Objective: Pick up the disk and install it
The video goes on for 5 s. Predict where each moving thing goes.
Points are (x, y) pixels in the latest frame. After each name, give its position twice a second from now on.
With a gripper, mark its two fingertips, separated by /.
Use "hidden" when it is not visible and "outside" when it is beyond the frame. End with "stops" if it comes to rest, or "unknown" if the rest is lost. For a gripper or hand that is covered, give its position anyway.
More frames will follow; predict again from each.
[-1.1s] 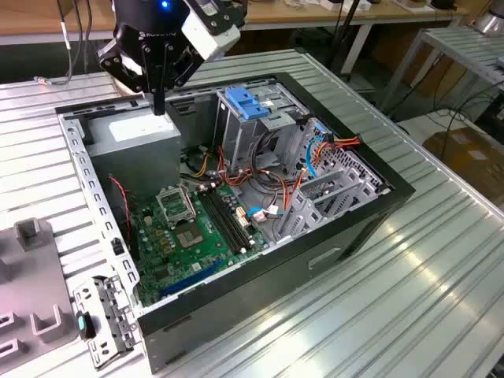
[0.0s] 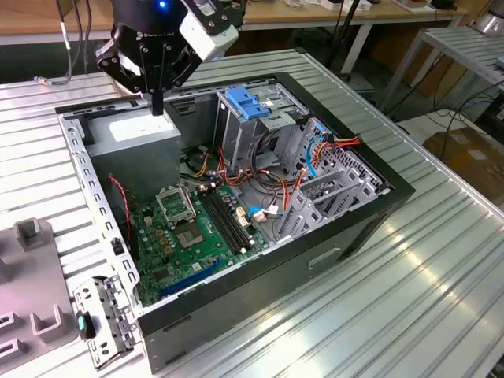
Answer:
gripper: (158, 113)/(158, 113) (157, 113)/(156, 113) (154, 113)/(154, 113) (152, 114)/(151, 114) (150, 114)/(149, 114) (148, 115)/(148, 115) (146, 115)/(146, 115) (143, 116)/(143, 116) (141, 116)/(140, 116) (137, 117)/(136, 117) (134, 118)/(133, 118)

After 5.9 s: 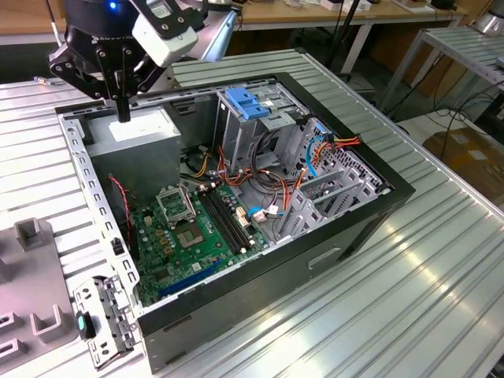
gripper: (127, 119)/(126, 119) (120, 121)/(120, 121) (116, 122)/(115, 122) (111, 123)/(110, 123) (105, 124)/(105, 124) (100, 125)/(99, 125) (94, 126)/(93, 127) (86, 128)/(85, 128) (71, 131)/(71, 131) (70, 131)/(70, 132) (61, 134)/(61, 134)

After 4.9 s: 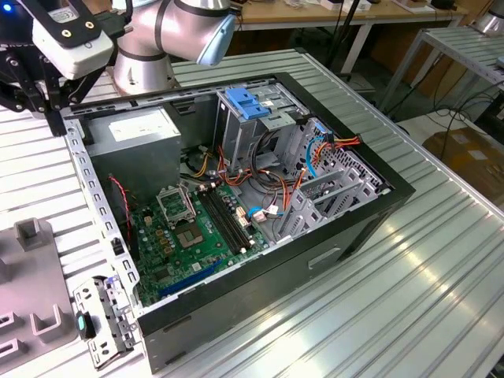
gripper: (65, 133)/(65, 133) (48, 137)/(47, 137) (32, 140)/(32, 140) (19, 143)/(19, 143) (3, 147)/(2, 147) outside outside outside outside outside outside

